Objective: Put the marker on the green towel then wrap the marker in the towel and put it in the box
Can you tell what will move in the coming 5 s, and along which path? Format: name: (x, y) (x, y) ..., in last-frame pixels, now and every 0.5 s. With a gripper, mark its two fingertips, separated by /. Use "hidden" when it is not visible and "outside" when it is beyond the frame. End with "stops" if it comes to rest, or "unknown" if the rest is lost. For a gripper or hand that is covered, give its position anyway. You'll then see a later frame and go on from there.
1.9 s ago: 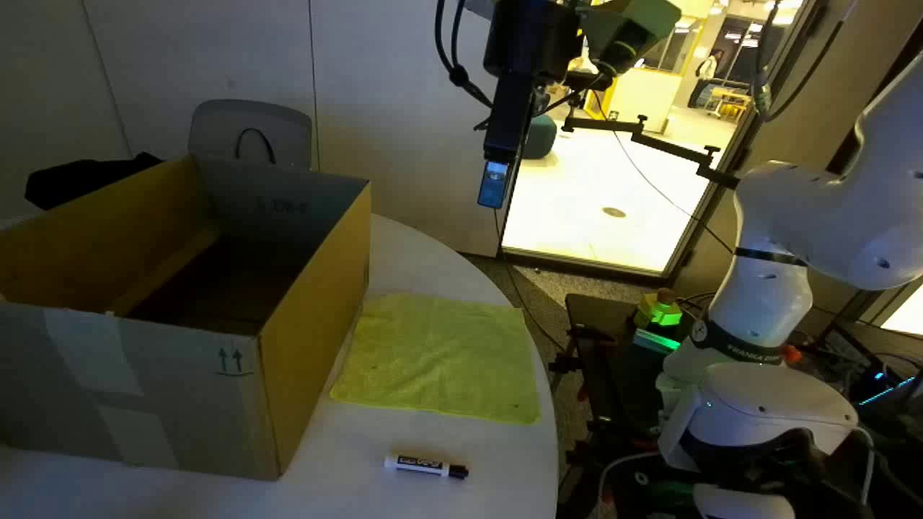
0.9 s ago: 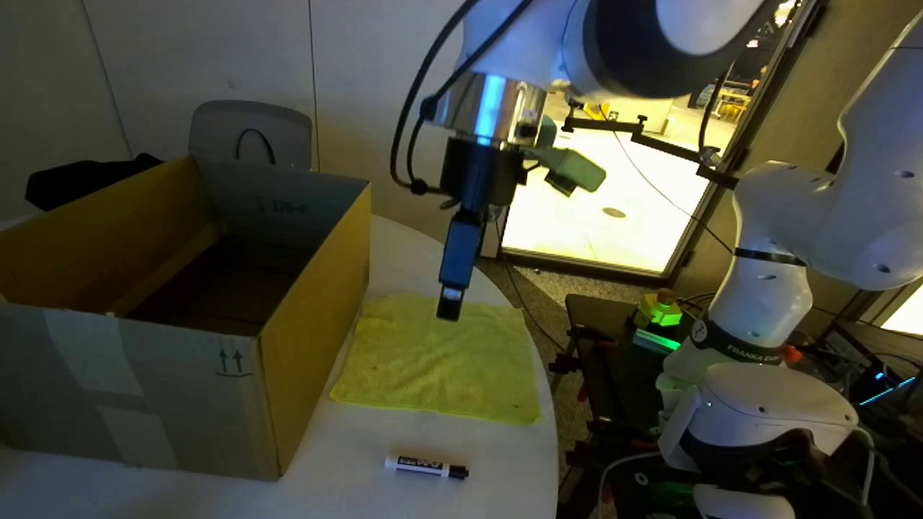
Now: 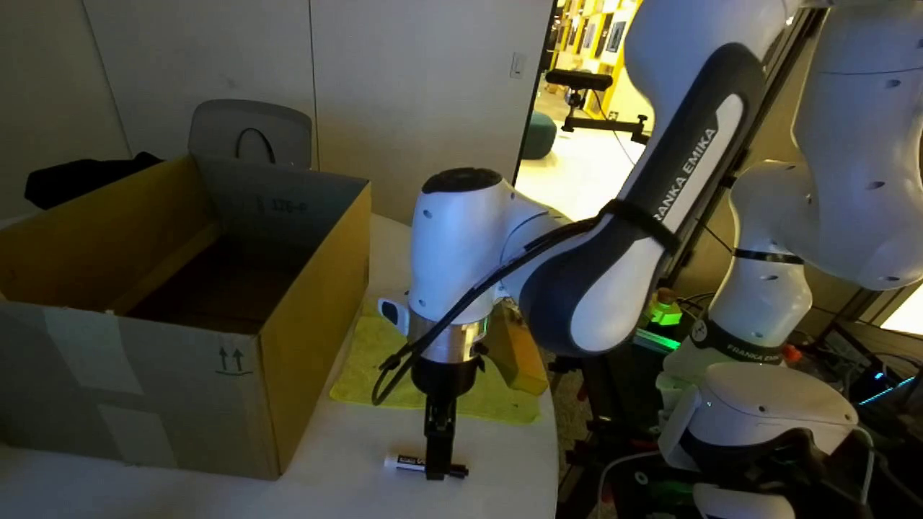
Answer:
black and white marker: (427, 467) (427, 467) (427, 467) (427, 467) (426, 454) (423, 405) (420, 356) (433, 342) (441, 350) stops
gripper: (436, 417)/(435, 474) (419, 427)/(412, 481) (419, 436)/(413, 490) (422, 446)/(419, 490) (424, 455)/(424, 468) (415, 417)/(414, 428) (418, 352)/(415, 360) (433, 337)/(430, 345) (440, 344)/(436, 353) (440, 326)/(426, 356) (434, 347)/(420, 387)

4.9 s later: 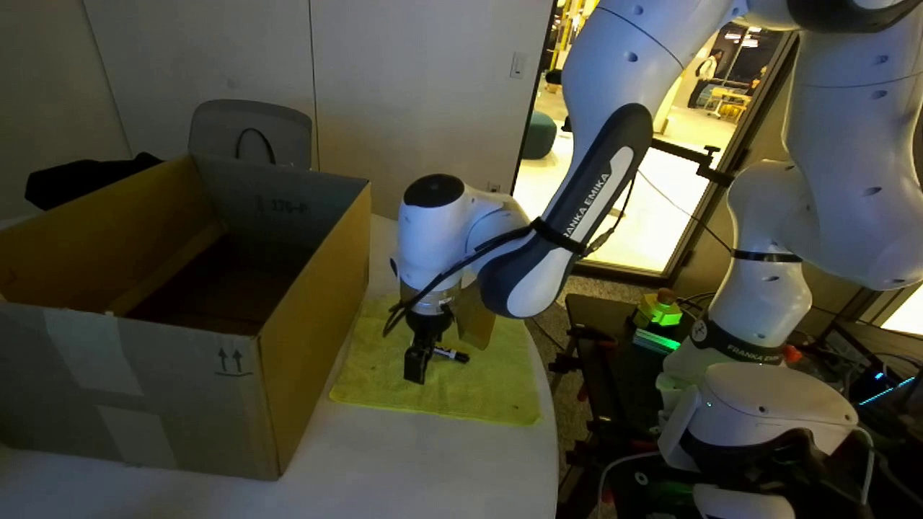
black and white marker: (440, 352) (440, 352) hidden hidden (436, 373) hidden hidden hidden hidden hidden hidden
green towel: (438, 358) (438, 358) (438, 358) (438, 359) (436, 378) (436, 370) (437, 361) (443, 357) (450, 354) stops
gripper: (434, 339)/(418, 378) (443, 385)/(434, 430) (445, 387)/(437, 429) (445, 392)/(438, 429) (440, 413)/(438, 427) (438, 413)/(437, 418) (438, 359)/(436, 364) (463, 331)/(460, 334) (475, 328)/(464, 338) (485, 312)/(460, 334) (513, 318)/(494, 341)

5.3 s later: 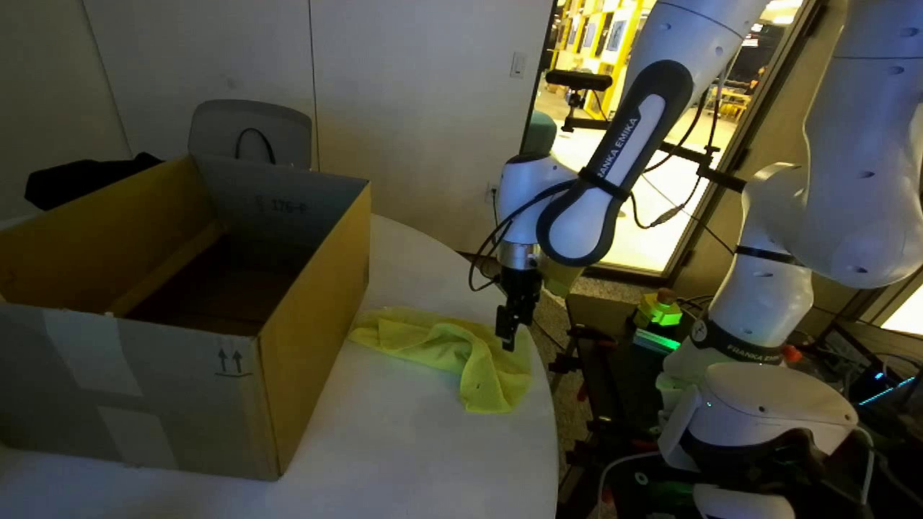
green towel: (451, 353) (451, 353) (451, 353) (448, 349) (443, 345) (434, 341) (411, 338) (400, 336) (399, 331) (414, 338) (436, 350)
gripper: (525, 324)/(508, 348) (526, 335)/(516, 361) (521, 349)/(516, 368) (511, 360)/(510, 364) (497, 344)/(496, 346) (466, 308)/(464, 311) (424, 305)/(421, 306) (412, 309)/(408, 310) (407, 298)/(394, 298) (426, 262)/(392, 252) (429, 216)/(392, 198)

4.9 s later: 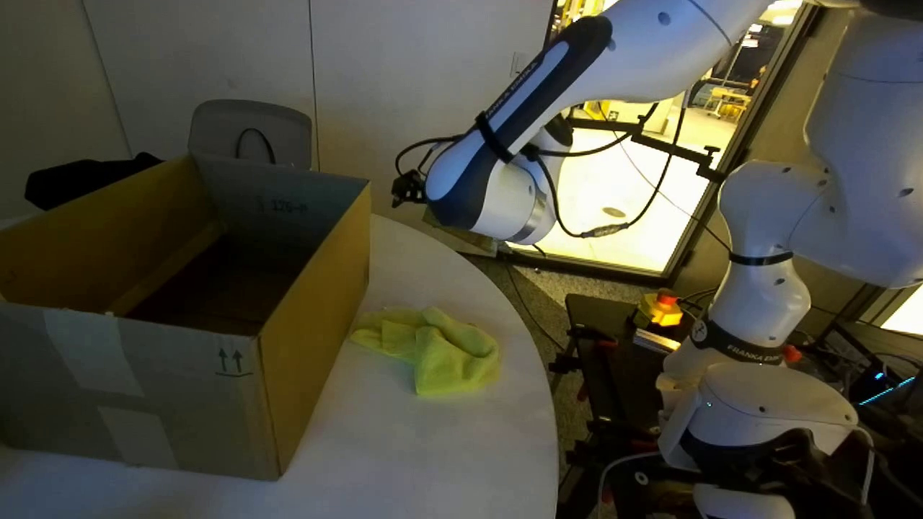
green towel: (436, 350) (436, 350) (436, 350) (436, 350) (436, 350) (436, 353) (435, 355) (434, 357) (428, 337) (413, 271) (365, 198)
gripper: (432, 222)/(395, 205) (431, 247)/(391, 233) (459, 314)/(422, 318) (481, 331)/(454, 353) (459, 319)/(432, 344) (458, 329)/(431, 353) (461, 349)/(440, 370) (452, 361)/(446, 368) (439, 344)/(436, 348) (422, 263)/(419, 265) (367, 170)/(362, 171)

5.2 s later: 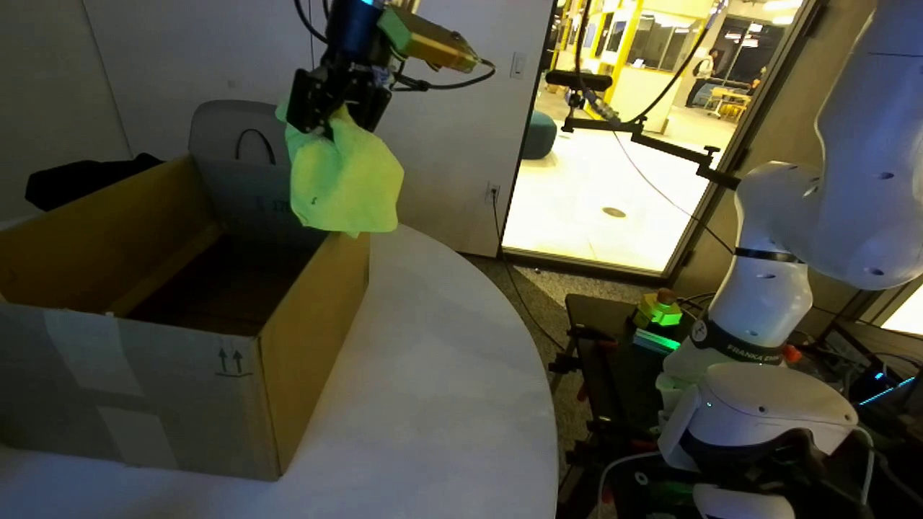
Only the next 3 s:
green towel: (340, 172) (311, 226) (281, 281) (257, 324) stops
gripper: (331, 152)/(325, 153) (266, 186)/(255, 187) (274, 205)/(232, 212) (304, 169)/(249, 176) (395, 133)/(357, 142) (492, 149)/(472, 160) (528, 201)/(520, 216)

